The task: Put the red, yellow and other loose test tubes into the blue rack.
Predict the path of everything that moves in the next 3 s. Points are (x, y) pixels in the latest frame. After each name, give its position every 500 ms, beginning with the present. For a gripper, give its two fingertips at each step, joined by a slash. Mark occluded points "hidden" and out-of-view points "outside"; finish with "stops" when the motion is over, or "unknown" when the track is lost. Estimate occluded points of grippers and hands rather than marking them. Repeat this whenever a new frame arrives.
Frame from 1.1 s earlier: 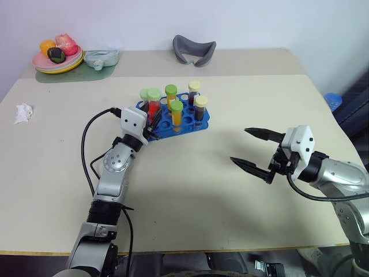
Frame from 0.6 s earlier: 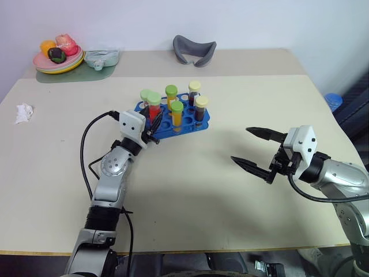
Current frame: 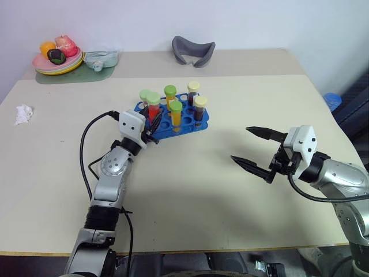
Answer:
red test tube with light green cap: (154, 109) (151, 112) (150, 116) (156, 125) stops
left gripper: (149, 105)/(163, 110) (146, 107)/(159, 111) (144, 112)/(159, 116) (150, 121)/(166, 128) (146, 120)/(166, 133) (137, 133)/(158, 151) (132, 148)/(149, 168)
right gripper: (246, 128)/(230, 155) (246, 128)/(231, 155) (246, 127)/(231, 154) (245, 128)/(230, 155) (245, 129)/(230, 156) (258, 144)/(240, 166) (277, 164)/(256, 182)

